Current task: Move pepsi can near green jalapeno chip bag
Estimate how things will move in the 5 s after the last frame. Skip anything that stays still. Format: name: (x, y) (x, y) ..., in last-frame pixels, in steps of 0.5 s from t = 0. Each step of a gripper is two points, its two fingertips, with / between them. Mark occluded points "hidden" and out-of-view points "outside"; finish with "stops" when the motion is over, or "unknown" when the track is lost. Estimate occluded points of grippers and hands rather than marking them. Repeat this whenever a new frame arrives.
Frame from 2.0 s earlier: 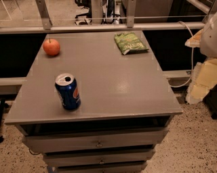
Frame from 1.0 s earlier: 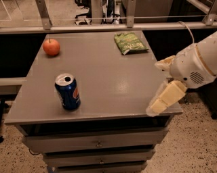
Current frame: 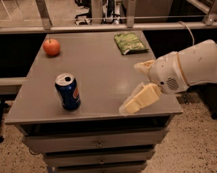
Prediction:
white gripper with yellow fingers: (122, 111)/(135, 67) (108, 113)/(124, 68) (88, 109)/(108, 66) (74, 107)/(96, 67) (60, 104)/(83, 69) (50, 100)/(71, 72) (53, 96)/(64, 78) (55, 94)/(62, 80) stops

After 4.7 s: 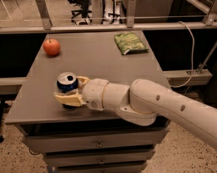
blue pepsi can: (68, 91) (67, 89) (67, 87) (67, 86) (67, 86) (67, 85) (69, 83) (76, 76) (84, 70) (93, 66) (116, 55)
white gripper with yellow fingers: (55, 94)/(62, 80) (54, 93)/(62, 78) (53, 97)/(67, 73) (52, 103)/(75, 65) (55, 106)/(80, 64) (58, 97)/(75, 68) (61, 87)/(69, 72) (68, 81)/(76, 65) (76, 74)/(84, 59) (85, 70)/(93, 54) (109, 59)/(117, 44)

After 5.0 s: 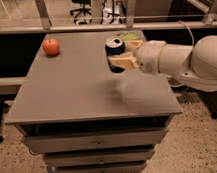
blue pepsi can: (116, 55) (140, 52) (146, 49) (147, 48) (144, 50) (144, 47) (146, 45) (150, 46) (153, 48) (155, 49) (155, 49)
white gripper with yellow fingers: (109, 59)/(117, 44) (133, 54)/(142, 41) (140, 52)/(148, 40) (142, 51)/(149, 39) (139, 51)/(146, 41) (140, 49)/(147, 39) (141, 47)/(148, 36) (145, 48)/(152, 37) (146, 51)/(158, 36) (146, 56)/(165, 34) (147, 59)/(171, 32)

